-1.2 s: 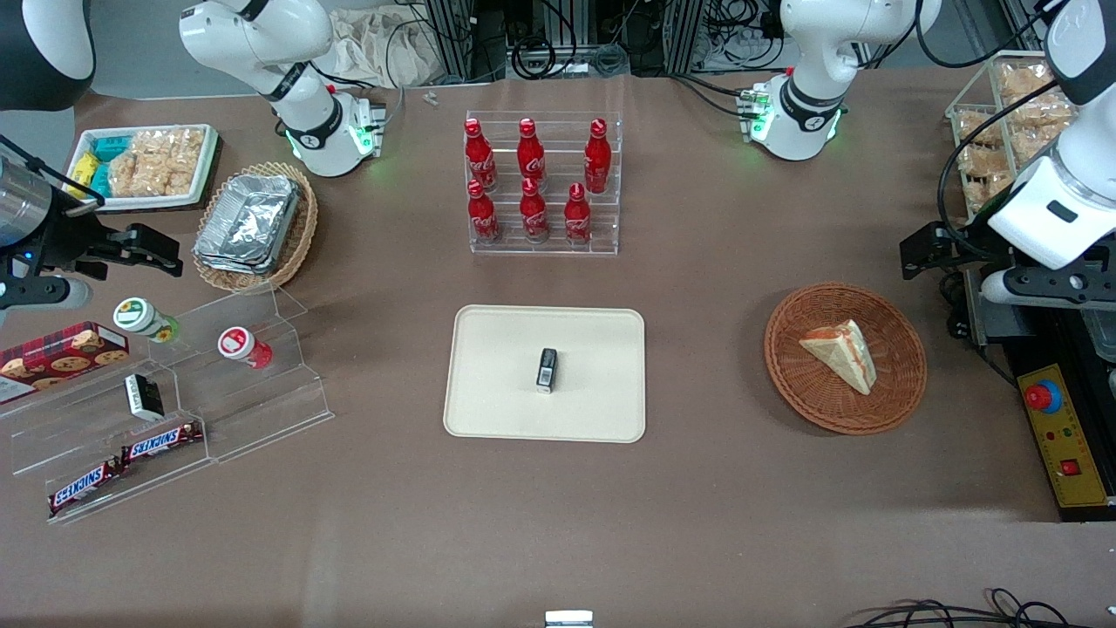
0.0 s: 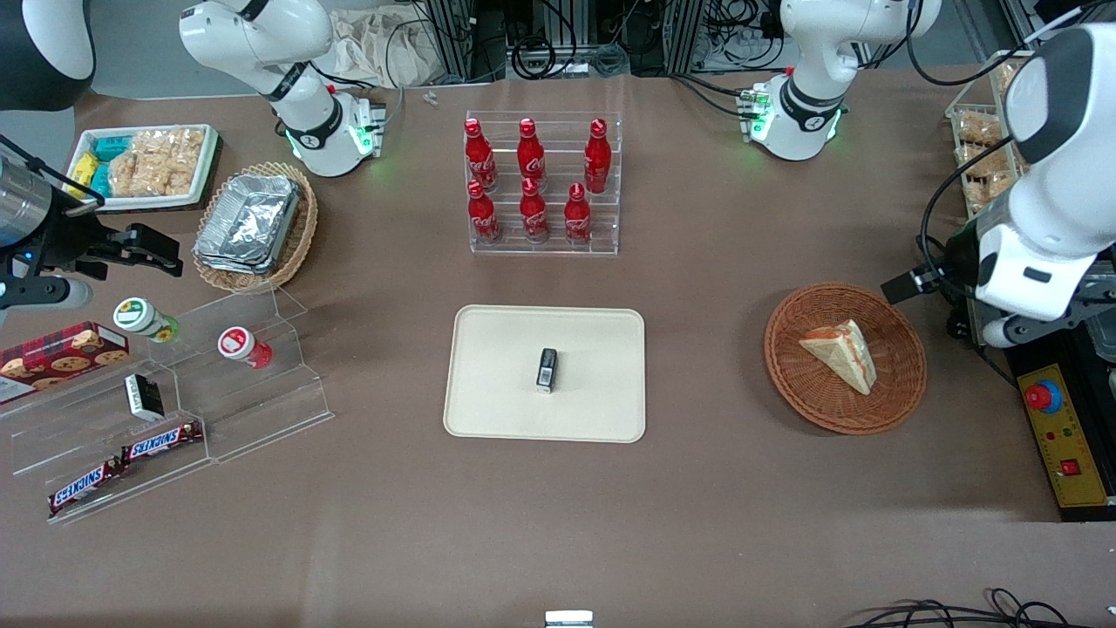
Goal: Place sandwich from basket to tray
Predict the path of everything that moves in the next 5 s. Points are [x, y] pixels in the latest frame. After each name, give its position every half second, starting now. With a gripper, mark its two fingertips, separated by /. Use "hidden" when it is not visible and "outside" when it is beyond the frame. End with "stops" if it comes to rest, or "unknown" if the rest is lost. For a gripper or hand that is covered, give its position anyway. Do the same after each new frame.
triangular sandwich: [842, 354] [842, 354] [842, 354] [855, 347] [868, 340] [878, 334] [769, 348] [660, 362] [632, 374] [620, 385] [616, 389]
right gripper: [882, 284]/[889, 302] [850, 324]/[860, 338] [839, 336]/[850, 348] [848, 332]/[858, 345] [857, 326]/[868, 341] [864, 322]/[875, 337] [756, 345]/[774, 354] [648, 368]/[673, 370] [619, 384]/[646, 386] [606, 399]/[635, 401] [645, 398]/[683, 397]

